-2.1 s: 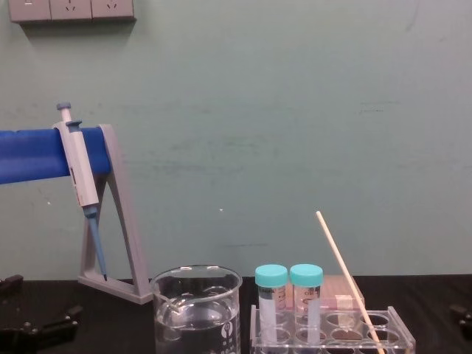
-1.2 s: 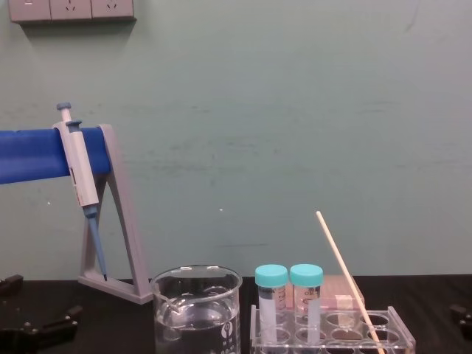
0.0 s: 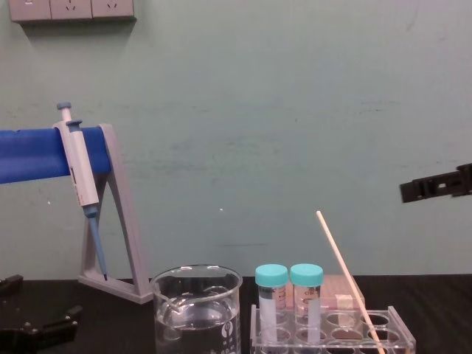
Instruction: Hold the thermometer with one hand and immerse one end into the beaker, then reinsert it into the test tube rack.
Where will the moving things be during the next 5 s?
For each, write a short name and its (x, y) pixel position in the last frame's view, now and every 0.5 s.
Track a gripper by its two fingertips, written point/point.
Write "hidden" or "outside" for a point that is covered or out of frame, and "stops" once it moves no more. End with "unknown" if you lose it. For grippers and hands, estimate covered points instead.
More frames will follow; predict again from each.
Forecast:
right black gripper: (403, 193)/(406, 192) (381, 210)/(395, 202) (360, 219)/(370, 213) (346, 230)/(352, 224) (335, 244)/(339, 239) (324, 242)/(329, 236) (319, 249)/(324, 244) (320, 256)/(325, 251) (320, 259)/(325, 255) (327, 255)/(332, 250) (336, 243)/(340, 239)

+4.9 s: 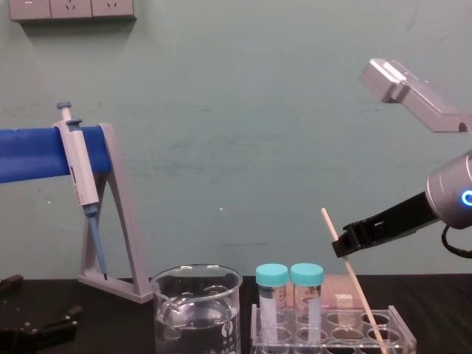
thin wooden stick (thermometer): (358, 289) (356, 254) (344, 183) (293, 105) (244, 113) (203, 131) (195, 183) (185, 222) (185, 250) (190, 266) (191, 265)
right black gripper: (336, 250)/(340, 246) (336, 210)/(341, 206) (328, 139)/(332, 136) (285, 61)/(288, 58) (236, 65)/(240, 63) (196, 81)/(199, 79) (186, 136)/(189, 134) (175, 176)/(179, 174) (175, 204)/(179, 202) (178, 221)/(182, 218) (179, 220)/(183, 218)

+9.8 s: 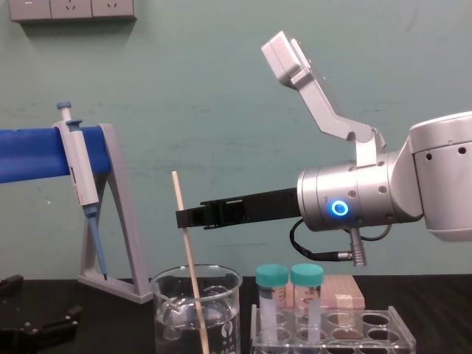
thin wooden stick (thermometer): (191, 265) (191, 265) (190, 262) (195, 201) (257, 171) (319, 140) (366, 145) (372, 189) (372, 216) (370, 233) (365, 248)
right black gripper: (178, 219)/(182, 217) (178, 219)/(182, 217) (178, 217)/(182, 215) (184, 156)/(188, 154) (247, 126)/(250, 124) (310, 96)/(313, 93) (357, 101)/(360, 99) (366, 145)/(369, 143) (365, 172)/(368, 170) (363, 190)/(366, 187) (358, 205)/(361, 203)

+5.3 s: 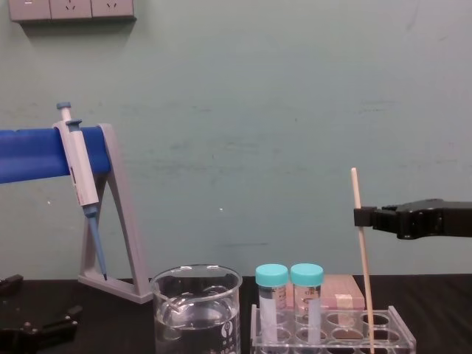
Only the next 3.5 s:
thin wooden stick (thermometer): (364, 261) (363, 274) (358, 281) (358, 284) (358, 288) stops
right black gripper: (356, 218)/(359, 215) (354, 232)/(357, 229) (347, 240)/(356, 235) (370, 224)/(374, 219) (393, 209)/(392, 204) (407, 242)/(402, 235) (407, 301)/(400, 292) (407, 296)/(400, 288)

